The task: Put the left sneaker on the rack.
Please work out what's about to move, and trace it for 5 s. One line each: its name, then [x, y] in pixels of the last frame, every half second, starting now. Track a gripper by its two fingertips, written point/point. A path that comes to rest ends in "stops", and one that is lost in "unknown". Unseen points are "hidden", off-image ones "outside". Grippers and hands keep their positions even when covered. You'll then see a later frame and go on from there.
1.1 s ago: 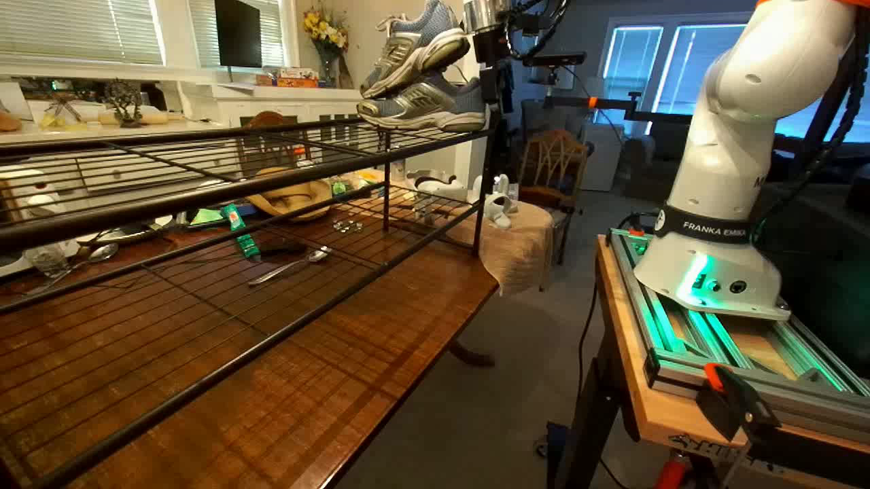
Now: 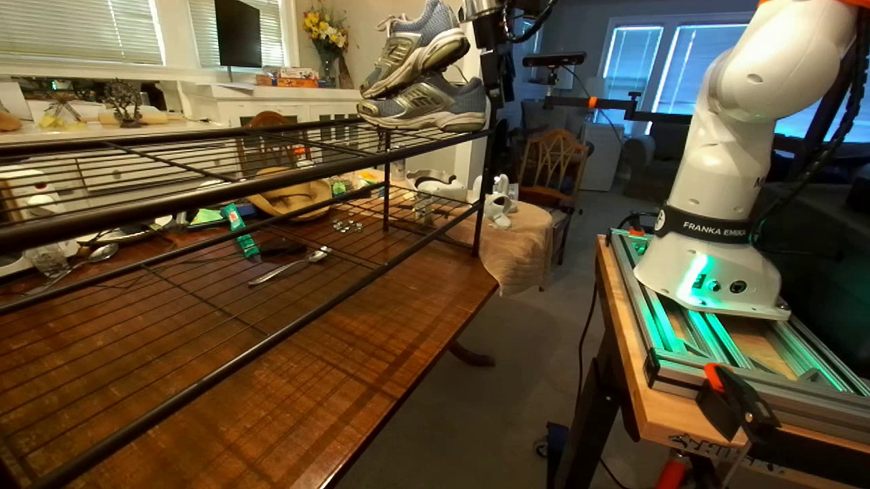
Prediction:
gripper: [509, 101]/[500, 108] [515, 95]/[509, 101] [504, 79]/[498, 84] [497, 64]/[488, 66] [493, 59]/[483, 54] [481, 47]/[471, 41] [461, 36]/[452, 29] [444, 33]/[436, 27] [435, 41]/[428, 38] [431, 43]/[425, 40] [425, 39]/[420, 34]

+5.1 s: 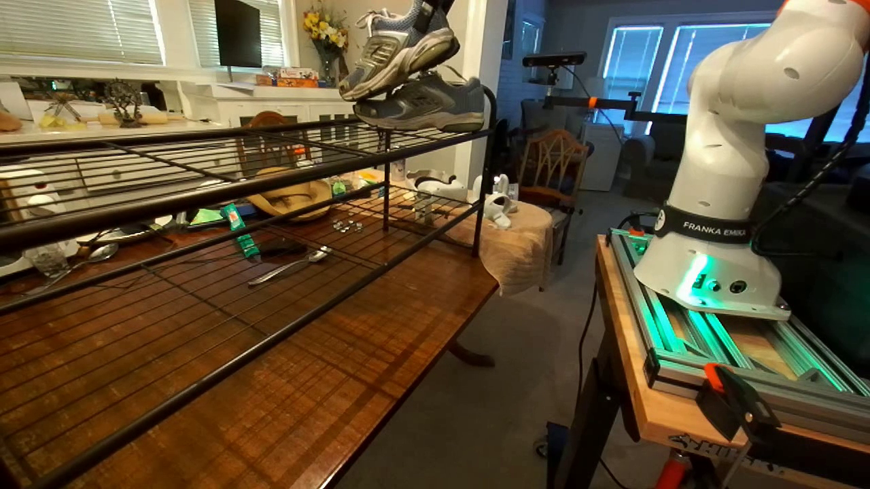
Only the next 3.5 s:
blue and gray sneaker: [401, 50] [394, 51] [394, 71] [397, 87] [399, 99] [397, 103] stops
gripper: [423, 37]/[419, 32] [417, 37]/[413, 30] [416, 51]/[416, 42] [427, 74]/[431, 67] [438, 95]/[442, 91] [433, 101]/[436, 102] [435, 95]/[434, 96] [442, 81]/[440, 77]

